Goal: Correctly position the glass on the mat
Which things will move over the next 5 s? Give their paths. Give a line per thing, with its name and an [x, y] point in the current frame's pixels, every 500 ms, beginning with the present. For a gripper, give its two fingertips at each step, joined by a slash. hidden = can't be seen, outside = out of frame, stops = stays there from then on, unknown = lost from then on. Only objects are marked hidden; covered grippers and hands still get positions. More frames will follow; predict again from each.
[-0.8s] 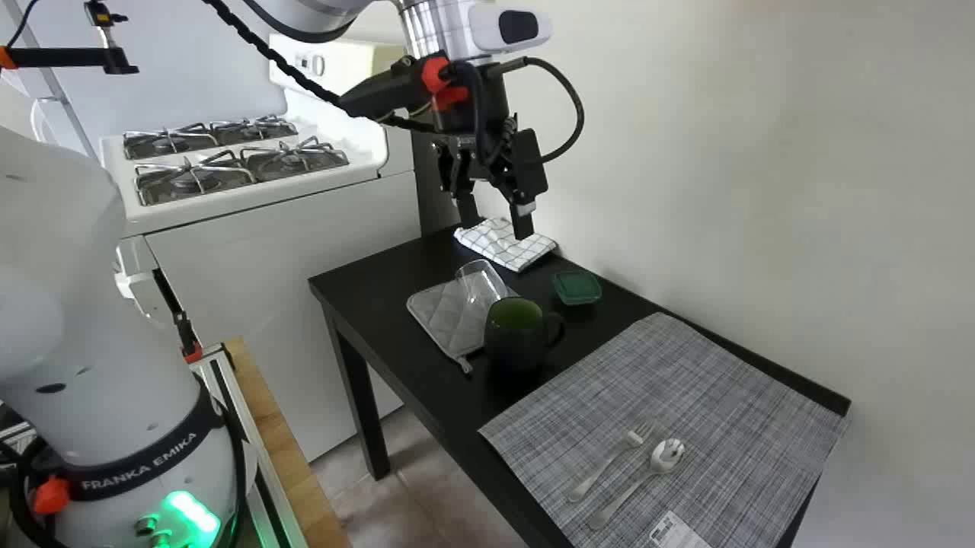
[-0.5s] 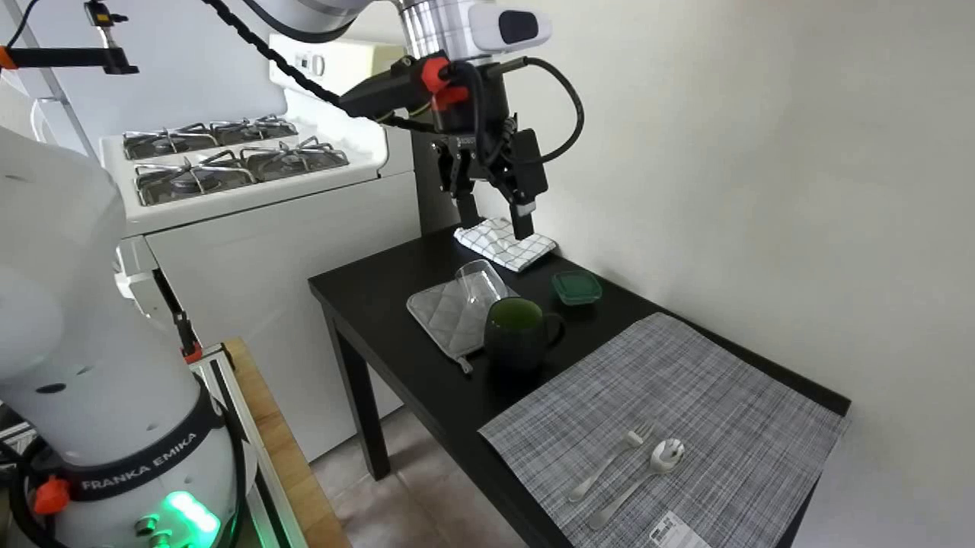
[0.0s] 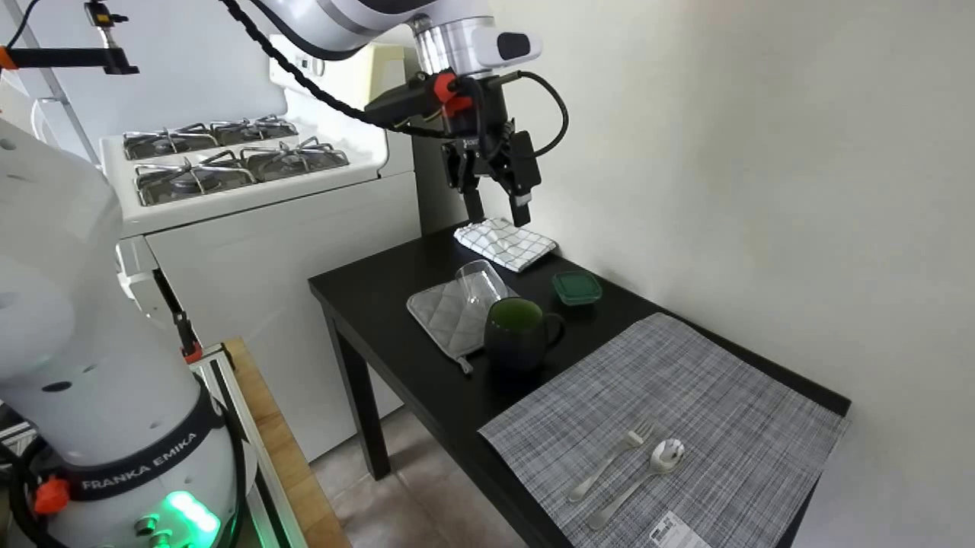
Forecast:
gripper: [524, 223]/[480, 219] [520, 229]/[483, 225] [510, 240]/[474, 238] [504, 244]/[468, 247] [495, 258]/[460, 262] [498, 265]/[464, 270] [506, 261]/[473, 268] [507, 261]/[476, 268] [508, 261]/[478, 268] [512, 258]/[482, 261] [513, 270]/[484, 273]

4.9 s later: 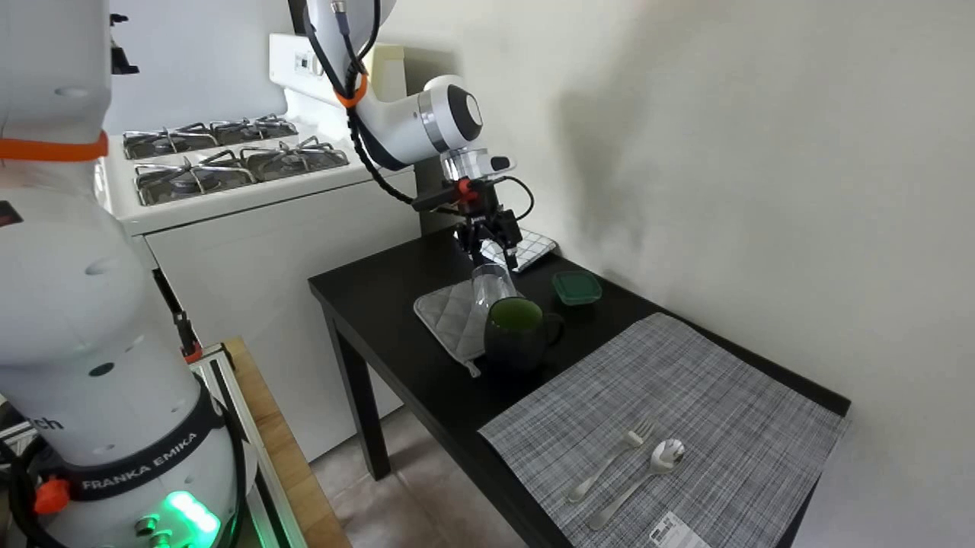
clear drinking glass: [497, 291] [491, 288] [486, 286] [487, 283] [485, 265] [476, 266] [467, 271] stops
gripper: [514, 268]/[484, 271] [507, 279]/[489, 282] [503, 280]/[501, 281] [505, 279]/[502, 280] [503, 257]/[501, 258] [486, 264]/[484, 263] [484, 270]/[480, 270] [493, 263]/[475, 261] [500, 244]/[471, 241] [493, 222]/[463, 216] [471, 202]/[441, 191]

